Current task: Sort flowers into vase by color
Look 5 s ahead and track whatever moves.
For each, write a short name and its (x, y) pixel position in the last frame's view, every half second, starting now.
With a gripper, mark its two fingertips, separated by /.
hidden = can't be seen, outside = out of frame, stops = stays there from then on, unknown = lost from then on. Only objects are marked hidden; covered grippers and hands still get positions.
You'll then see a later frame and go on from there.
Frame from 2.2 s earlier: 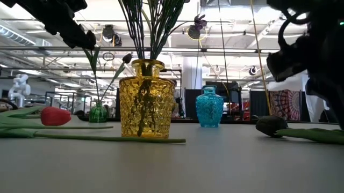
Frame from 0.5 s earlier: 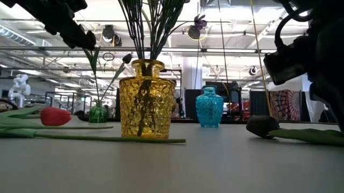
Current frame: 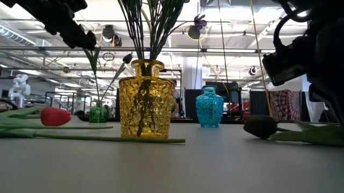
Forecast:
dark tulip: (300, 133) (296, 123) (293, 95) (269, 94) (245, 92) (231, 80) (232, 53) (221, 35) (202, 23) (184, 10) (178, 10)
robot's left gripper: (93, 49)/(87, 42) (94, 49)/(89, 43) (94, 50)/(89, 43) (94, 49)/(89, 43) (98, 44)/(94, 38) (109, 27)/(106, 18) (111, 28)/(108, 20) (122, 16)/(121, 9) (129, 11)/(132, 4) (143, 14)/(147, 7) (158, 10)/(161, 3)
robot's right gripper: outside outside (325, 103)/(325, 103) (280, 93)/(280, 93) (252, 96)/(252, 96) (231, 96)/(231, 96) (238, 63)/(238, 63) (223, 27)/(223, 28) (205, 15)/(205, 15) (182, 16)/(182, 16) (175, 16)/(175, 16)

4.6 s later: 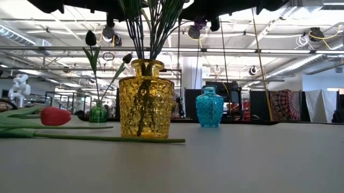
dark tulip: (180, 8) (178, 10) (175, 12) (174, 13) (173, 13) (162, 11) (135, 5) (113, 8) (108, 19) (110, 31) (110, 43)
robot's left gripper: (145, 12)/(149, 6) (160, 10)/(163, 2) (173, 9)/(176, 1) (174, 9)/(177, 4) (176, 7)/(176, 7) (169, 15)/(169, 15) (139, 14)/(139, 14) outside (107, 8)/(107, 8) (112, 33)/(112, 33) (110, 47)/(110, 47)
robot's right gripper: (180, 16)/(180, 16) (174, 16)/(174, 16) (173, 15)/(173, 16) (173, 15)/(173, 16) (173, 14)/(173, 15) (174, 13)/(176, 18) (177, 17)/(179, 22) (179, 22)/(180, 27) (180, 25)/(181, 30) stops

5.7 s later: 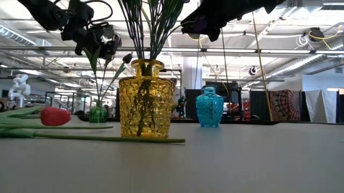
dark tulip: (110, 59) (112, 66) (114, 72) stops
dark tulip: (93, 62) (95, 63) (97, 63) (96, 63) (96, 63) (101, 64) (105, 65) stops
robot's left gripper: (109, 58)/(110, 58) (109, 66)/(112, 66) (100, 60)/(105, 60) (94, 46)/(99, 45) (96, 35)/(99, 32) (83, 29)/(82, 22) (83, 24)/(80, 16) (93, 45)/(91, 36) (72, 71)/(72, 64) (48, 80)/(51, 73) (15, 101)/(20, 97)
robot's right gripper: (182, 25)/(183, 30) (183, 26)/(183, 31) (183, 27)/(184, 33) (183, 28)/(183, 33) (180, 42)/(181, 47) (180, 42)/(181, 47) (180, 42)/(181, 47) (180, 42)/(181, 47) (183, 46)/(183, 50) (184, 48)/(184, 52) (184, 49)/(184, 52)

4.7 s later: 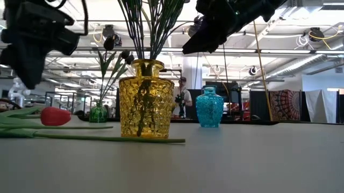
red tulip: (33, 115) (33, 115) (33, 115) (33, 115) (33, 115) (33, 116) (33, 116) (32, 117) (36, 91) (43, 57) (47, 38)
robot's left gripper: (31, 88)/(36, 82) (21, 106)/(26, 101) (18, 107)/(22, 103) (28, 101)/(33, 99) (27, 102)/(32, 100) (14, 116)/(18, 117) (16, 124)/(20, 125) (16, 124)/(16, 124) (26, 101)/(26, 102) (57, 55)/(58, 56) (48, 43)/(48, 43)

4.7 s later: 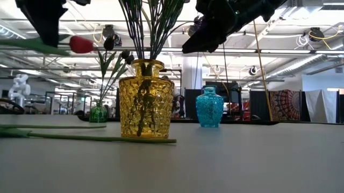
red tulip: (46, 45) (47, 33) (67, 12) hidden hidden hidden (181, 14) (194, 19) (198, 18) (200, 15) (203, 12)
robot's left gripper: (52, 49)/(53, 49) (55, 38)/(55, 38) (84, 17)/(84, 16) outside outside outside (188, 11)/(188, 11) (198, 7)/(198, 7) (202, 2)/(202, 2) outside outside
robot's right gripper: (184, 48)/(184, 51) (184, 48)/(184, 51) (184, 48)/(184, 51) (187, 38)/(188, 41) (198, 15)/(198, 17) (212, 23)/(212, 24) (221, 41)/(221, 41) (218, 27)/(219, 30) (211, 20)/(212, 23) (208, 11)/(208, 15) (206, 10)/(206, 14)

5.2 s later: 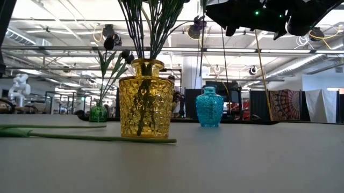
red tulip: (204, 11) (206, 10) (210, 10) (210, 12) (210, 13) (213, 12) (218, 12) (216, 17) (215, 20) (214, 31) (214, 45)
robot's left gripper: outside outside outside outside outside (203, 4)/(205, 1) (200, 8)/(203, 5) stops
robot's right gripper: (206, 9)/(206, 14) (206, 8)/(205, 13) (206, 3)/(205, 8) (205, 5)/(205, 8) (205, 7)/(205, 7) (209, 7)/(209, 7) (213, 22)/(213, 22) (211, 24)/(211, 25) (211, 26)/(211, 26) (210, 29)/(210, 30) (207, 34)/(211, 38)

